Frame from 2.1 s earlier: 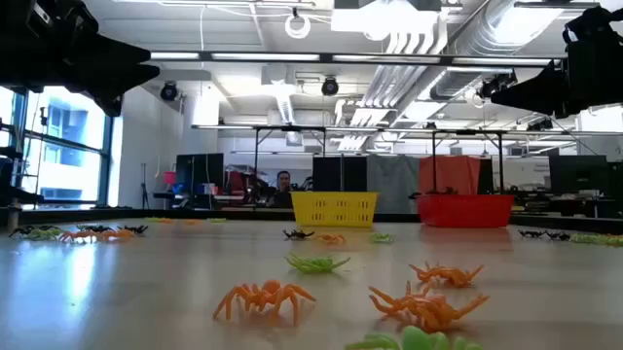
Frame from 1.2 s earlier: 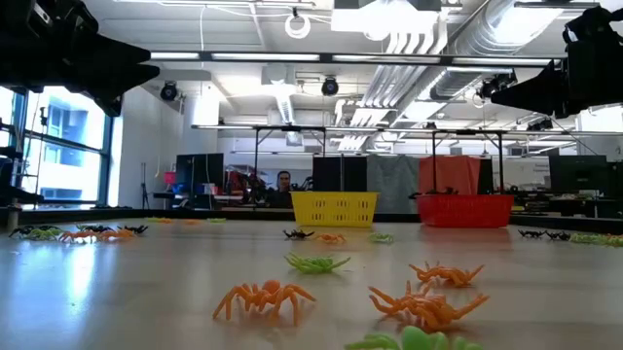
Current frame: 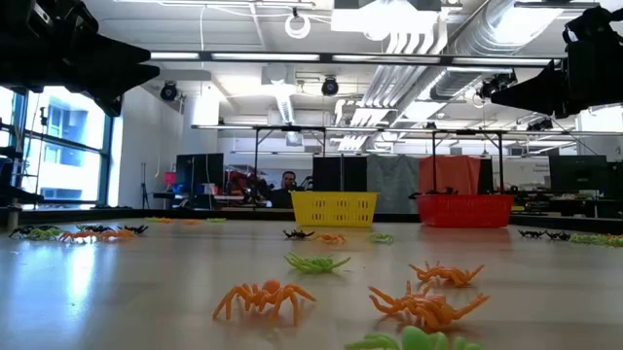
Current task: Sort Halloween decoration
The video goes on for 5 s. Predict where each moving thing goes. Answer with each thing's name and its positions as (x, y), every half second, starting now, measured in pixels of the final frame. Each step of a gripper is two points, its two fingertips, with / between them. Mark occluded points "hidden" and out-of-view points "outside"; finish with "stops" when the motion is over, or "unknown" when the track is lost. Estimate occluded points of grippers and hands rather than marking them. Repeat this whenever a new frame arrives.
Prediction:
robot's right gripper: (492, 99)/(492, 99) (492, 99)/(492, 99) (492, 99)/(492, 99) (492, 99)/(492, 99) (492, 99)/(492, 99) (492, 99)/(492, 99) (491, 95)/(491, 95) (492, 73)/(492, 73) (506, 66)/(506, 66) (533, 130)/(533, 130) (526, 181)/(526, 181)

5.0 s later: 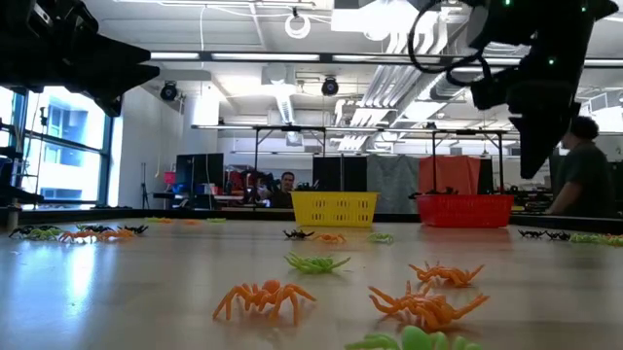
black toy spider: (531, 233) (531, 233) (531, 233) (531, 233) (533, 233) (535, 233) (538, 233) (542, 233) stops
robot's right gripper: (526, 181)/(526, 181) (520, 190)/(520, 190) (536, 214)/(537, 213) (533, 232)/(534, 228) (527, 242)/(528, 238) (526, 241)/(526, 240) (528, 240)/(528, 240) (538, 233)/(538, 233) (529, 217)/(529, 217) (545, 221)/(545, 221) (556, 231)/(556, 231)

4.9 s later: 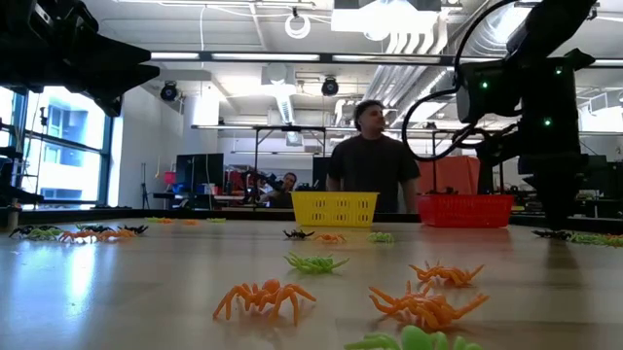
black toy spider: (545, 233) (545, 233) (545, 233) (545, 233) (545, 233) (544, 233) (533, 213) (498, 156) (470, 124) (455, 140) (455, 185)
robot's right gripper: (557, 231)/(557, 231) (544, 230)/(546, 228) (540, 231)/(543, 227) (544, 239)/(546, 235) (547, 246)/(548, 241) (547, 244)/(547, 244) (531, 220)/(531, 220) (495, 154)/(495, 154) (473, 129)/(474, 129) (452, 143)/(453, 143) (454, 194)/(455, 194)

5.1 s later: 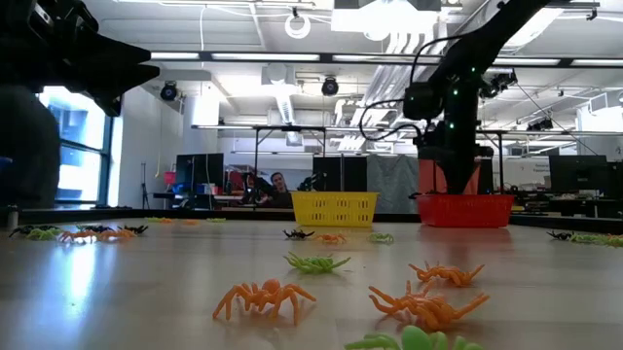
green toy spider: (612, 240) (612, 240) (612, 240) (612, 240) (612, 240) (612, 240) (613, 239) (614, 235) (616, 231) (579, 191) (475, 101)
robot's right gripper: (455, 200)/(455, 200) (447, 204)/(450, 204) (447, 189)/(455, 188) (451, 158)/(458, 159) (512, 146)/(515, 147) (576, 151)/(580, 150) outside outside outside outside (491, 66)/(491, 66)

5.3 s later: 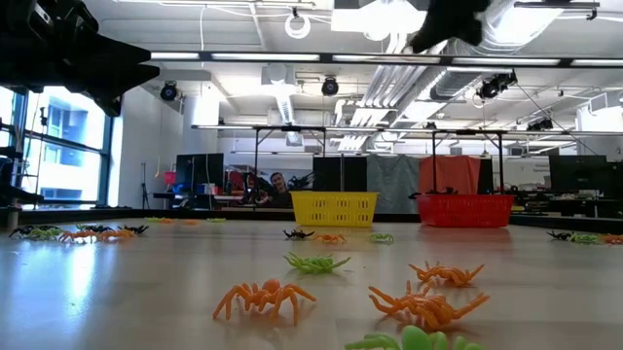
green toy spider: (412, 47) (350, 122) (344, 157) (341, 175) (339, 185) hidden hidden hidden hidden hidden hidden
robot's right gripper: (410, 54)/(410, 54) (350, 130)/(350, 130) (342, 167)/(342, 167) (343, 174)/(343, 174) (337, 172)/(343, 174) (363, 121)/(371, 126) (458, 103)/(471, 104) (556, 163)/(571, 160) (604, 207)/outside (604, 244)/outside (598, 248)/(613, 250)

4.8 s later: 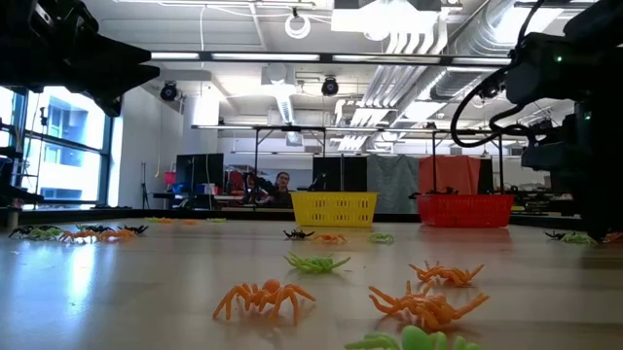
orange toy spider: (610, 237) (603, 233) (580, 214) (491, 136) (417, 71) (395, 72) (392, 75) stops
robot's left gripper: (158, 69)/(150, 56) (158, 69)/(150, 56) (158, 69)/(150, 56) (158, 69)/(150, 56) (158, 69)/(150, 56) (157, 74)/(149, 60) (161, 57)/(155, 44) (159, 35)/(152, 16) (173, 12)/outside outside outside
robot's right gripper: (599, 248)/(617, 250) (599, 248)/(602, 248) (585, 228)/(585, 228) (474, 138)/(475, 138) (407, 60)/(407, 61) (389, 77)/(389, 77) (388, 76)/(388, 76) (388, 77)/(388, 77) (385, 75)/(385, 75) stops

